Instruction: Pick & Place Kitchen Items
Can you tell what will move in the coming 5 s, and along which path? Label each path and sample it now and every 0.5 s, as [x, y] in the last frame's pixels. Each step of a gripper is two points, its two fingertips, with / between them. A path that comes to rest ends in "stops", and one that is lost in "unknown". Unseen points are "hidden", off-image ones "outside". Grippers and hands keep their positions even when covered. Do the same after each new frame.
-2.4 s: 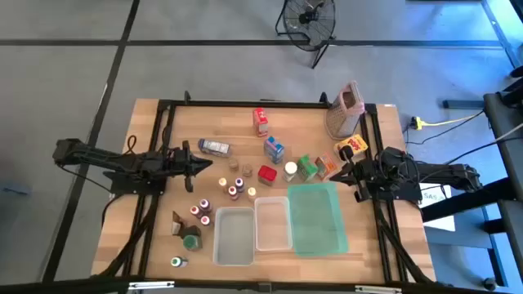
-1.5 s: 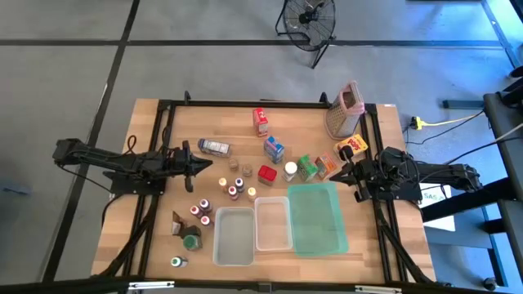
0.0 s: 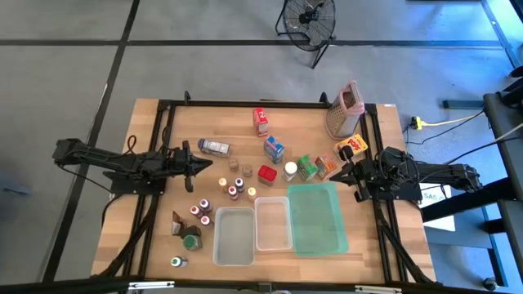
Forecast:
robot's left gripper: [213, 163]/[213, 163] [213, 163]/[213, 163] [213, 163]/[213, 163] [213, 163]/[213, 163] [213, 161]/[213, 161] [212, 162]/[212, 162] [211, 156]/[211, 157] [207, 147]/[209, 156] [204, 141]/[206, 151] [218, 146]/[221, 157] [229, 169]/[228, 180]
robot's right gripper: [329, 179]/[329, 179] [329, 179]/[329, 179] [329, 179]/[329, 179] [331, 182]/[329, 174] [338, 184]/[333, 171] [336, 178]/[332, 165] [336, 181]/[331, 168] [336, 181]/[332, 168] [334, 182]/[330, 168] [331, 173]/[330, 159] [331, 173]/[330, 159]

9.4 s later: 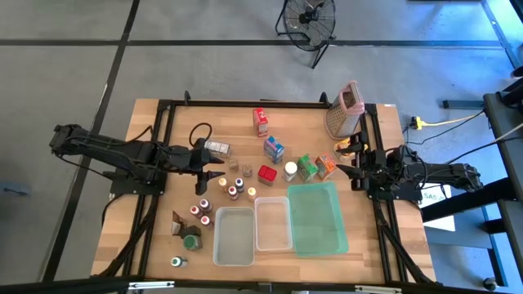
robot's left gripper: [225, 163]/[226, 173] [225, 163]/[226, 173] [225, 163]/[226, 173] [225, 163]/[226, 173] [225, 163]/[226, 173] [225, 163]/[226, 173] [225, 163]/[226, 173] [225, 162]/[225, 172] [227, 167]/[227, 177] [227, 152]/[229, 162] [227, 151]/[230, 160]

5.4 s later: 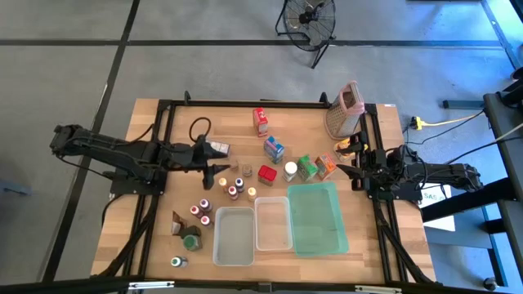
small bottle with cream cap: [223, 185] [223, 185] [223, 185] [223, 185] [223, 185] [223, 185] [223, 185] [223, 189] [224, 200] [225, 212] hidden
robot's left gripper: [229, 157]/[231, 166] [234, 162]/[236, 174] [227, 164]/[227, 177] [225, 170]/[225, 183] [225, 175]/[225, 187] [224, 177]/[224, 189] [224, 179]/[224, 187] [219, 174]/[220, 181] [218, 168]/[218, 176] [222, 200]/[222, 209] [228, 212]/[228, 220]

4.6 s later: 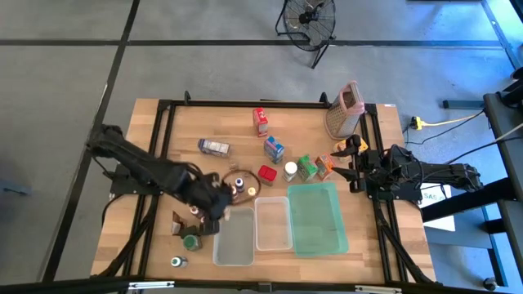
robot's left gripper: [225, 207]/[225, 216] [228, 210]/[228, 219] [230, 210]/[230, 219] [232, 210]/[232, 219] [233, 209]/[233, 217] [233, 209]/[233, 218] [233, 209]/[233, 219] [233, 208]/[234, 217] [235, 210]/[235, 219] stops

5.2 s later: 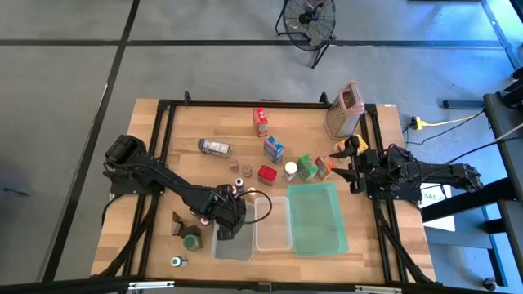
robot's left gripper: [235, 206]/[235, 222] [235, 206]/[235, 222] [236, 204]/[236, 220] [235, 203]/[236, 221] [230, 202]/[231, 221] [229, 201]/[230, 219] [247, 188]/[246, 207] [253, 187]/[251, 206] [247, 167]/[251, 185] [228, 161]/[229, 182] [227, 165]/[228, 185]
robot's right gripper: [330, 169]/[329, 156] [330, 169]/[329, 156] [330, 169]/[329, 156] [330, 167]/[329, 155] [330, 163]/[330, 150] [339, 144]/[343, 134] [343, 144]/[346, 134] [342, 153]/[344, 138] [347, 161]/[350, 144] [334, 157]/[346, 144] [329, 166]/[341, 153]

